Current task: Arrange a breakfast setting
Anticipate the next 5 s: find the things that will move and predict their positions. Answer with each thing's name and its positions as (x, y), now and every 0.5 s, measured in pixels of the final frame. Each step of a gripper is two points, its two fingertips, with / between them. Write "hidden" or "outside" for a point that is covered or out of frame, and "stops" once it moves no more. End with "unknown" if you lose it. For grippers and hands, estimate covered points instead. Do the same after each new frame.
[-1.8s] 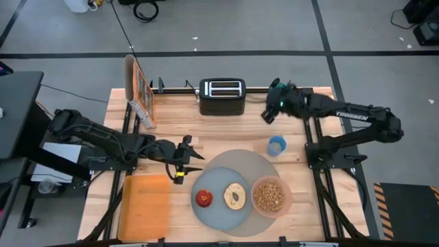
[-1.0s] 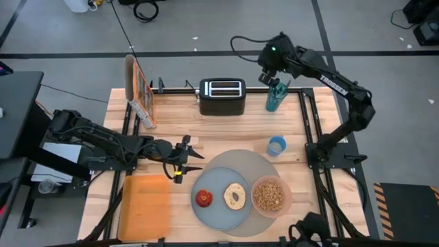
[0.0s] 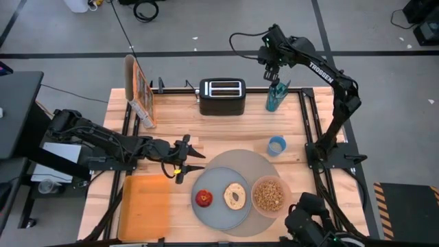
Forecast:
robot's left gripper: (205, 159)/(204, 169) (205, 158)/(204, 167) (204, 157)/(204, 166) (205, 157)/(204, 166) (208, 134)/(209, 144) (210, 129)/(211, 138) (213, 127)/(214, 138) (213, 132)/(214, 143) (212, 138)/(213, 148) stops
robot's right gripper: (269, 66)/(272, 58) (268, 68)/(270, 60) (273, 79)/(274, 72) (274, 79)/(273, 71) (274, 76)/(273, 68) (274, 74)/(274, 67) (274, 73)/(274, 66) (275, 74)/(274, 66) (273, 77)/(272, 70) (276, 81)/(274, 73) (275, 84)/(273, 77)

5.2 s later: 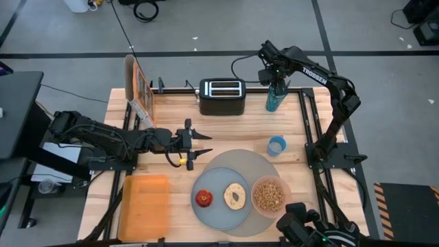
metal spoon: (275, 95) (275, 95) (275, 94) (276, 91) (275, 86) (270, 94) (263, 116) (255, 151) (251, 155) (253, 164) (254, 169)
robot's left gripper: (212, 139)/(213, 149) (212, 139)/(212, 149) (212, 140)/(213, 150) (212, 145)/(213, 155) (208, 154)/(208, 164) (204, 163)/(204, 172) (202, 171)/(201, 181) stops
robot's right gripper: (274, 83)/(273, 77) (274, 82)/(273, 78) (274, 81)/(274, 80) (275, 77)/(275, 76) (279, 71)/(279, 71) (284, 69)/(284, 68) (271, 100)/(271, 100) (258, 135)/(258, 134) (253, 137)/(253, 136) (254, 145)/(254, 144) (254, 150)/(254, 150)

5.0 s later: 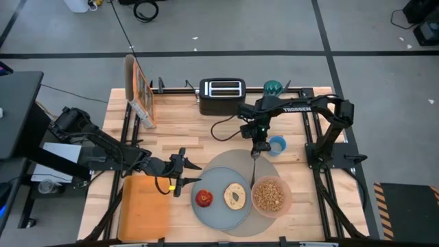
metal spoon: (254, 169) (253, 177) (252, 185) stops
robot's left gripper: (202, 170)/(201, 179) (202, 170)/(201, 179) (202, 170)/(201, 179) (202, 170)/(201, 179) (202, 170)/(201, 179) (198, 169)/(198, 178) (188, 157)/(188, 167) (179, 143)/(180, 152) (174, 138)/(176, 146) (169, 131)/(171, 136) (168, 133)/(168, 135)
robot's right gripper: (254, 150)/(254, 150) (253, 158)/(253, 157) (252, 165)/(252, 165) (252, 168)/(252, 167) (254, 164)/(252, 159) (251, 154)/(249, 149) (258, 142)/(258, 136) (271, 129)/(271, 122) (281, 126)/(281, 121) (287, 124)/(288, 118) (279, 128)/(280, 122)

